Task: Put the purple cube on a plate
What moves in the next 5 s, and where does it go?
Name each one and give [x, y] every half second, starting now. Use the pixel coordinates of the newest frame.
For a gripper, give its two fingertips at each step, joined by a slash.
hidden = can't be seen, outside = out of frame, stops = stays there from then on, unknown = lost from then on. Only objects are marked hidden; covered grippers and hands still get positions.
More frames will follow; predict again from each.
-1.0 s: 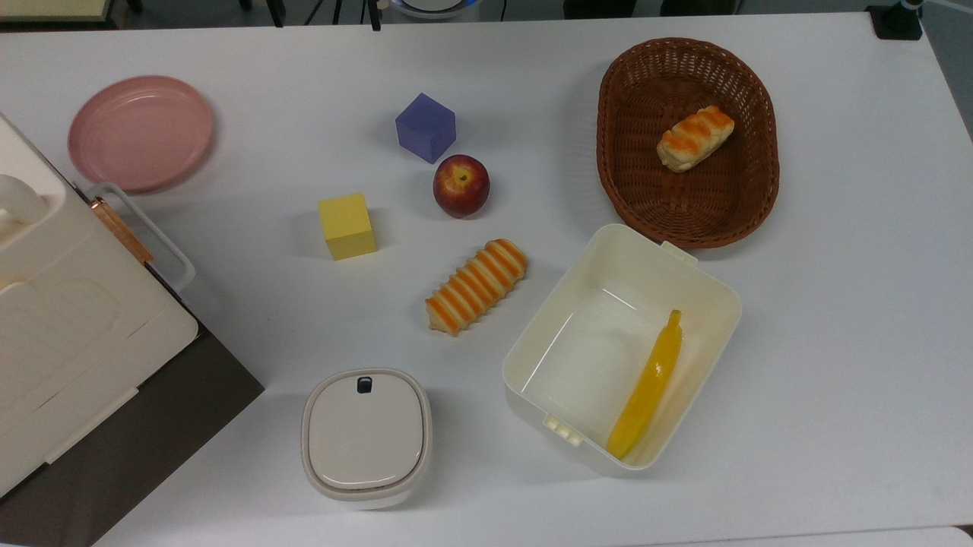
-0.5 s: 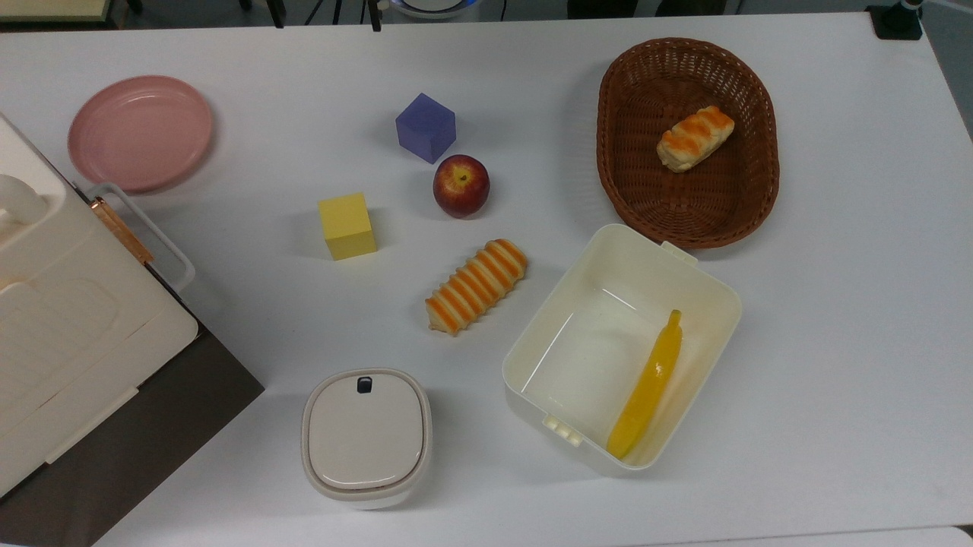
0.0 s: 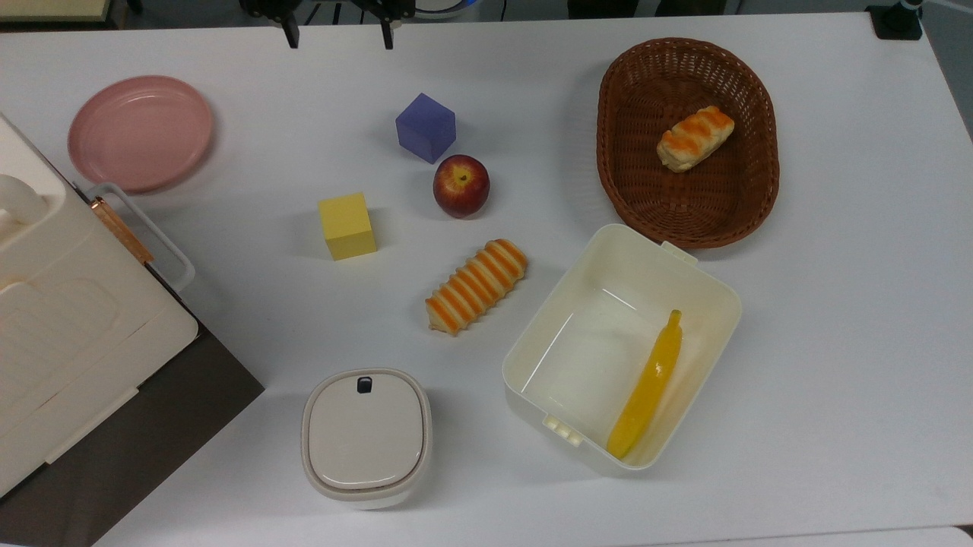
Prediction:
purple cube: [426, 128] [426, 128] [426, 128] [426, 128] [426, 128] [426, 128] [425, 129] [422, 131] [401, 123] [330, 111] [231, 105]
black two-finger gripper: [293, 47]/[389, 49] [305, 55]/[399, 54] [320, 64]/[409, 60] [369, 63]/[449, 54] [386, 84]/[457, 62] [400, 118]/[461, 81] [401, 146]/[457, 107] [400, 144]/[447, 112] [380, 130]/[422, 106] [308, 109]/[353, 94] [206, 95]/[257, 93]

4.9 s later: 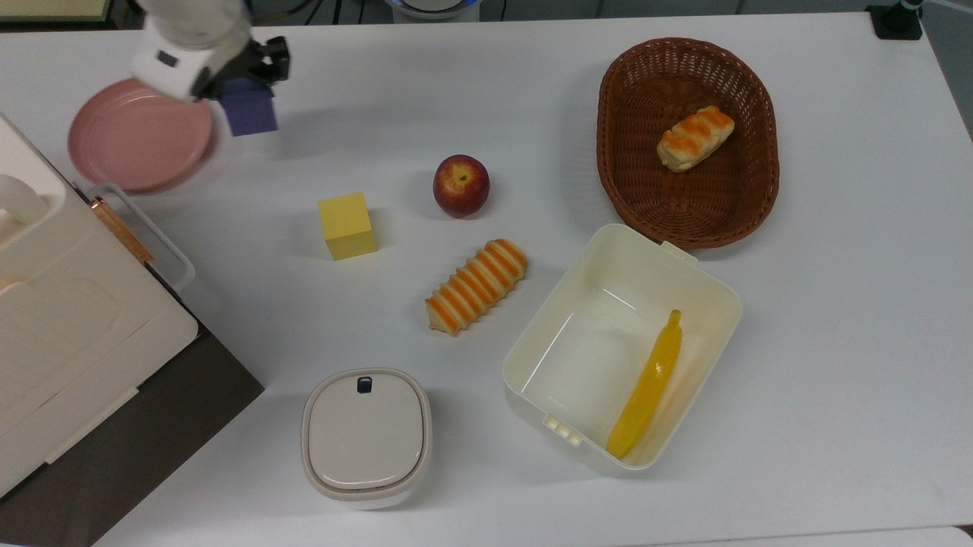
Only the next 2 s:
purple cube: [246, 106] [160, 104] [125, 127] [111, 137] [111, 137]
black two-finger gripper: [222, 96]/[272, 93] [134, 93]/[187, 94] [102, 98]/[169, 94] [95, 105]/[173, 103] [176, 116]/[261, 122]

